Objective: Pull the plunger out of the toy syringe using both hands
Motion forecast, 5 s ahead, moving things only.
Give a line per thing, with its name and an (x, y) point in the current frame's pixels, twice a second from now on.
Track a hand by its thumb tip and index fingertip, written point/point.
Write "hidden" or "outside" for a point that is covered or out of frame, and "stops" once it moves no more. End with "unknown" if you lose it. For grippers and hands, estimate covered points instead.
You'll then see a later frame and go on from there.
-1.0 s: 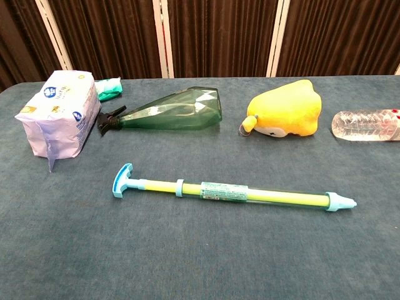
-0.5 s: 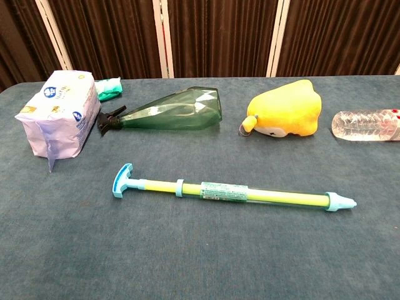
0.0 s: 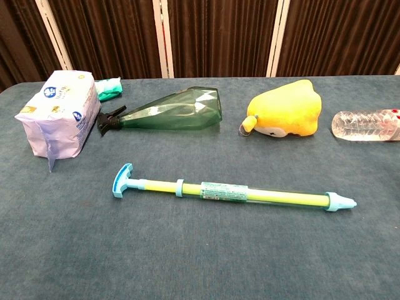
blue and yellow toy syringe: (232, 193) (232, 193) (232, 193) (232, 194) (232, 194) (228, 196) (231, 189) (236, 182) (245, 176) (256, 170) (258, 159)
left robot hand: outside outside outside outside outside (12, 147)/(19, 124) (116, 168)/(119, 136) (148, 181)/(151, 151) (162, 186)/(161, 167) (162, 174)/(162, 164) (154, 154)/(149, 151)
right robot hand: outside (354, 214)/(356, 191) (328, 213)/(327, 189) (309, 212)/(308, 191) (304, 211)/(305, 194) (300, 214)/(301, 196) (304, 205)/(304, 186) (308, 198)/(309, 180) (317, 189)/(319, 172) (326, 182)/(327, 165) (340, 176)/(341, 159)

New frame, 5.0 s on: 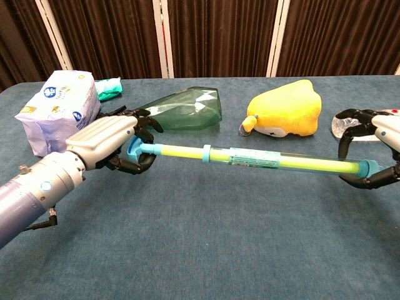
blue and yellow toy syringe: (258, 159) (260, 154) (263, 145) (268, 139) (272, 137) (275, 136) (278, 135) (283, 147) (281, 182) stops
left robot hand: (154, 154)/(149, 151) (142, 150)/(130, 153) (130, 146)/(115, 151) (119, 140)/(103, 147) (110, 137)/(93, 145) (107, 138)/(89, 145) (109, 140)/(94, 145) (112, 155)/(117, 119) (103, 162)/(115, 99) (77, 158)/(92, 83) outside
right robot hand: (340, 176)/(341, 159) (354, 171)/(355, 156) (375, 163)/(376, 147) outside outside outside outside outside outside outside outside

